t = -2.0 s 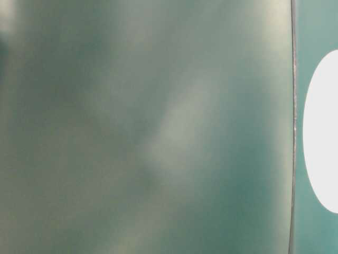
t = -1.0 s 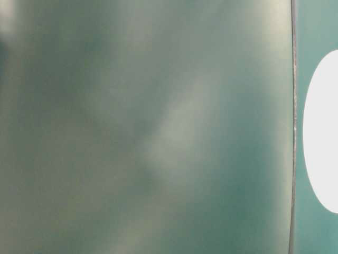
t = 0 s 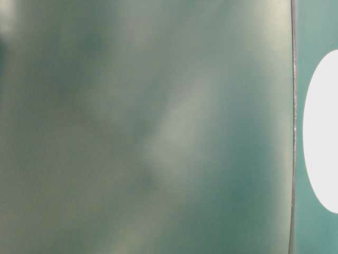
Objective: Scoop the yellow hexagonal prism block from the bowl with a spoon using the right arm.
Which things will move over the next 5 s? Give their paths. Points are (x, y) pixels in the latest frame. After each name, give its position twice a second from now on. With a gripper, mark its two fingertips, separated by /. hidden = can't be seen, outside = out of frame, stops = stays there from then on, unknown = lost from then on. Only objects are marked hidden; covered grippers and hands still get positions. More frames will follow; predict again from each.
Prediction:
red plastic spoon: hidden hidden hidden hidden hidden hidden hidden hidden hidden (255, 53) (263, 68)
black robot gripper: outside outside outside outside outside outside outside outside outside (233, 35)/(237, 32) (243, 58)/(246, 55)

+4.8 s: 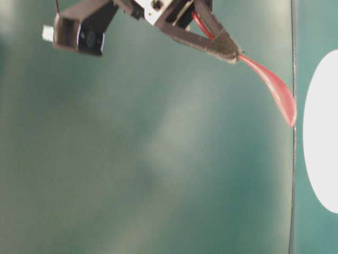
red plastic spoon: (257, 69) (271, 67) (283, 67) (295, 69) (306, 71) (311, 77) (312, 86) (313, 95) (318, 88) (328, 72) (323, 80)
black robot gripper: (237, 57)/(240, 54) (251, 59)/(253, 56) (266, 62)/(269, 59) (284, 66)/(286, 63) (301, 70)/(303, 67) (311, 80)/(313, 77) (317, 94)/(318, 91) (323, 108)/(324, 104) (334, 109)/(334, 106) (337, 107)/(337, 104) (324, 107)/(325, 104)

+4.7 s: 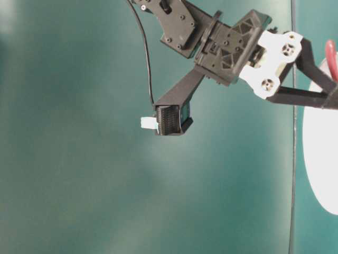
red plastic spoon: (333, 66) (316, 90) (299, 115) (277, 126) (251, 127) (225, 129) stops
yellow hexagonal block: hidden hidden (303, 165) (288, 166) (262, 167) (236, 168) stops
black robot gripper: (337, 106)/(337, 103) (315, 107)/(316, 104) (292, 108)/(294, 105) (267, 109)/(270, 106) (241, 110)/(244, 107) (215, 111)/(218, 108) stops

